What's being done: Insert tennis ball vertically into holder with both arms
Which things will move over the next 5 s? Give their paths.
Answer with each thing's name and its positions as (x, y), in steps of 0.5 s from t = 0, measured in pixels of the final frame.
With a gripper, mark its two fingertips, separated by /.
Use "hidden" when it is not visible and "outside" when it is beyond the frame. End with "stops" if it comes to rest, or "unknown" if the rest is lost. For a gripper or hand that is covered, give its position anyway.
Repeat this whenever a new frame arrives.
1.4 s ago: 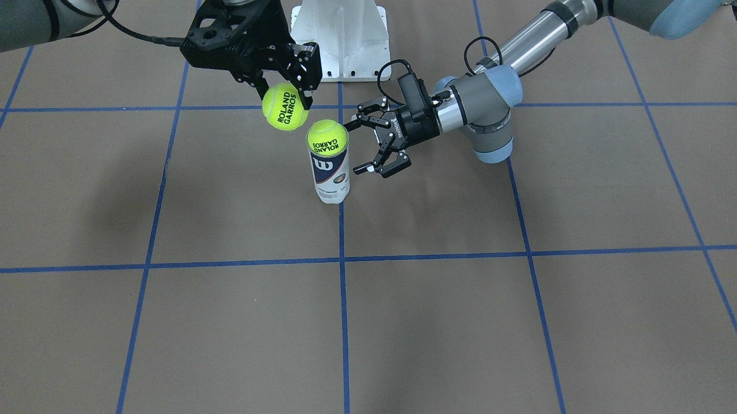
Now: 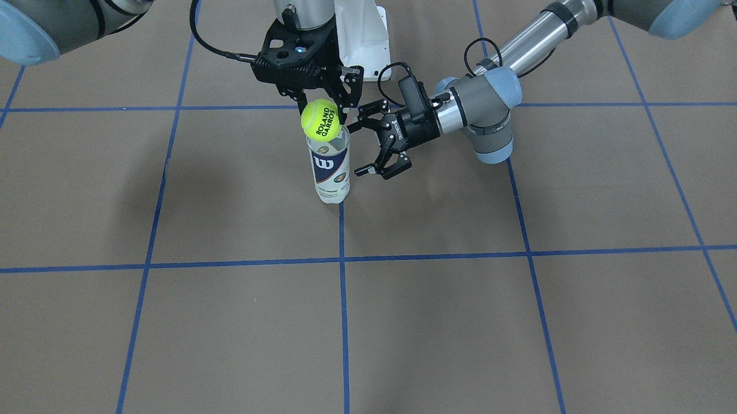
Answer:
yellow Roland Garros tennis ball: (321, 120) (325, 135) (327, 149) (328, 160) stops
robot's left gripper: (355, 173)/(343, 135) (355, 172)/(343, 135) (354, 172)/(342, 134) (353, 171)/(342, 133) (372, 171)/(358, 133) (447, 192)/(422, 154) (586, 231)/(542, 198) (684, 257)/(627, 230) outside/(688, 253) outside/(720, 259) outside
robot's right gripper: (342, 122)/(308, 117) (343, 121)/(309, 116) (352, 118)/(303, 111) (353, 116)/(304, 110) (321, 126)/(268, 124) (189, 177)/(126, 181) (36, 251)/outside outside outside outside outside

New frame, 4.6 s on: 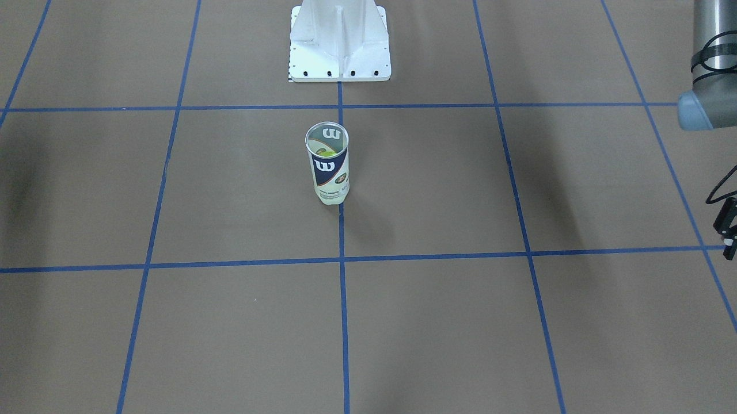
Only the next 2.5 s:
robot's left gripper: outside/(731, 258) outside outside outside outside outside

